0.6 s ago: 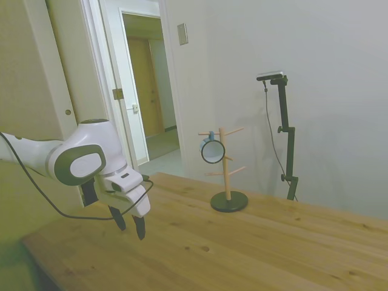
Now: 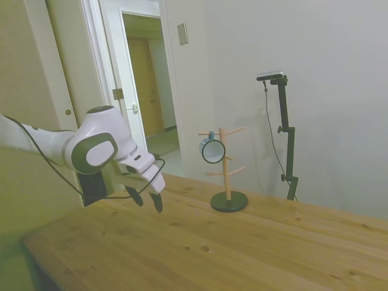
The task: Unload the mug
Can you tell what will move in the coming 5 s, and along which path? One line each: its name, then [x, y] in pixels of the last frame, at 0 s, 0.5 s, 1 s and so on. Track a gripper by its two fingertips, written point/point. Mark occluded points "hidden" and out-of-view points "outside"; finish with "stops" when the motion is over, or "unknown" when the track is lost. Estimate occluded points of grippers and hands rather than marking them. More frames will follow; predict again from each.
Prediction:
gripper: [159, 212]/[141, 206] [188, 172]/[169, 169] [196, 160]/[177, 158] [208, 152]/[188, 150] [211, 150]/[190, 149] [213, 153]/[193, 152] [214, 153]/[194, 152] [214, 153]/[195, 152] [210, 152]/[200, 151] [206, 148]/[204, 148] [201, 144]/[201, 144]

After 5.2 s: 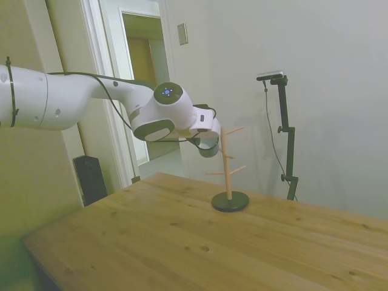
blue enamel mug: [208, 145] [196, 145] [187, 145] [176, 153] [165, 170] [175, 188] [189, 206] [203, 223] [206, 232] stops
gripper: [197, 144]/[197, 144] [185, 145]/[185, 145] [177, 145]/[177, 145] [165, 152]/[165, 152] [155, 171]/[155, 171] [172, 192]/[172, 192] [192, 206]/[192, 206] [195, 220]/[195, 220] [197, 230]/[197, 230] [197, 230]/[197, 230] [203, 223]/[194, 222]

